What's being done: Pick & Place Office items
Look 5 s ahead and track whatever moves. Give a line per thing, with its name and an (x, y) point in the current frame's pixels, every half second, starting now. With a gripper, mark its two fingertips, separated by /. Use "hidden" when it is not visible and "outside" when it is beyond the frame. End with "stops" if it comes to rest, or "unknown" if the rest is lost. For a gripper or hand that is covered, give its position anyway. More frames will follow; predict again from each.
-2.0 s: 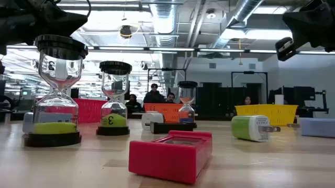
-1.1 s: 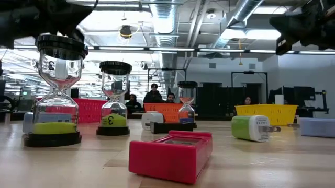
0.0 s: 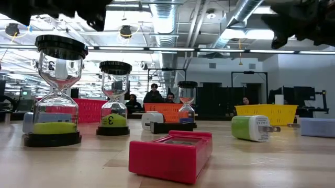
light blue rectangular box: (48, 123) (48, 123) (48, 123) (48, 123) (48, 123) (47, 123) (46, 123) (56, 101) (63, 97) (69, 99) (72, 100)
robot's left gripper: outside (110, 22)/(98, 12) (85, 54)/(70, 46) (77, 93)/(52, 85) (70, 113)/(22, 109) (76, 116)/(33, 114) (68, 124)/(31, 124) (72, 109)/(41, 106) (92, 72)/(84, 72) (96, 87)/(98, 88) (85, 97)/(89, 98)
robot's right gripper: (268, 12)/(260, 19) (229, 13)/(224, 19) (195, 29)/(191, 34) (190, 31)/(186, 37) (189, 31)/(185, 37) (189, 31)/(185, 37) (190, 32)/(186, 38) stops

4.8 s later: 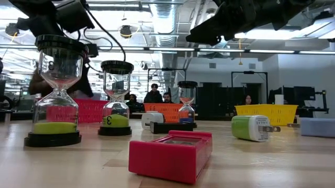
hourglass with blue sand: (187, 104) (187, 104) (187, 104) (187, 104) (187, 104) (188, 104) (189, 104) (189, 104) (184, 75) (184, 81) (171, 108)
robot's left gripper: (87, 96)/(91, 97) (85, 96)/(90, 97) (86, 95)/(91, 96) (109, 65)/(113, 60) (119, 54)/(119, 47) (121, 54)/(121, 47) (122, 53)/(122, 46) (122, 53)/(122, 45) (122, 53)/(122, 45) (123, 51)/(123, 43) (123, 51)/(123, 43)
robot's right gripper: (191, 33)/(186, 39) (191, 34)/(187, 40) (191, 34)/(187, 40) (185, 51)/(182, 56) (174, 67)/(172, 70) (176, 87)/(175, 89) (178, 91)/(177, 93) (178, 91)/(178, 93) (174, 62)/(174, 66) (178, 66)/(181, 68) (173, 89)/(175, 90)

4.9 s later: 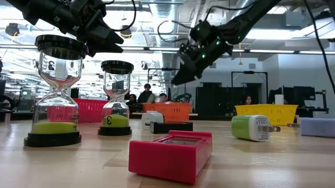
orange plastic basket: (167, 112) (161, 113) (158, 113) (158, 113) (158, 113) (158, 113) (158, 113) (157, 113) (160, 113) (168, 113) (172, 113)
robot's right gripper: (172, 84)/(175, 85) (172, 84)/(174, 85) (165, 78)/(166, 77) (162, 83)/(163, 83) (166, 100)/(166, 99) (171, 95)/(170, 95) (182, 101)/(179, 101) (180, 105)/(174, 104) (181, 111)/(178, 110) (194, 111)/(193, 112) (200, 109)/(199, 109)

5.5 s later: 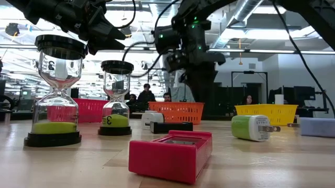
hourglass with blue sand: hidden hidden hidden hidden hidden hidden (182, 105) (189, 89) (190, 81) (189, 75) (192, 66)
robot's right gripper: (204, 102)/(199, 104) (172, 80)/(171, 81) (162, 90)/(161, 91) (162, 101)/(162, 100) (160, 118)/(161, 116) (163, 122)/(163, 119) (166, 110)/(165, 109) (179, 93)/(177, 93) (175, 75)/(175, 78) (167, 84)/(167, 86) (174, 64)/(173, 66)

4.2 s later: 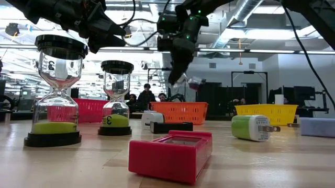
hourglass with blue sand: (187, 80) (190, 71) (193, 62) (189, 68) (177, 90) (173, 99) (174, 104) stops
robot's left gripper: (126, 44)/(126, 35) (126, 43)/(126, 34) (127, 42)/(126, 33) (127, 42)/(126, 33) (127, 40)/(127, 31) (128, 39)/(128, 29) (128, 39)/(128, 29) (128, 38)/(128, 28) (128, 38)/(128, 28) (129, 37)/(129, 27) (129, 35)/(129, 25)
robot's right gripper: (173, 82)/(173, 85) (170, 84)/(170, 86) (175, 49)/(174, 53) (180, 56)/(178, 61) (168, 83)/(167, 86) (167, 86)/(167, 88) (165, 87)/(164, 89) (159, 66)/(159, 69) (185, 27)/(183, 37) (234, 24)/(227, 37) (269, 52)/(253, 64)

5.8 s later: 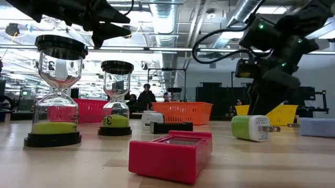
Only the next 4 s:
small black rectangular item: hidden hidden hidden hidden (255, 84) (260, 93) hidden hidden hidden
robot's left gripper: (130, 32)/(130, 22) (131, 28)/(131, 17) (132, 27)/(131, 16) (132, 27)/(131, 16) stops
robot's right gripper: (250, 122)/(246, 122) (250, 129)/(247, 128) (252, 129)/(246, 127) (246, 124)/(242, 122) (249, 91)/(245, 89) (259, 93)/(259, 91) (255, 114)/(257, 113) (255, 118)/(257, 117) (257, 115)/(260, 113)

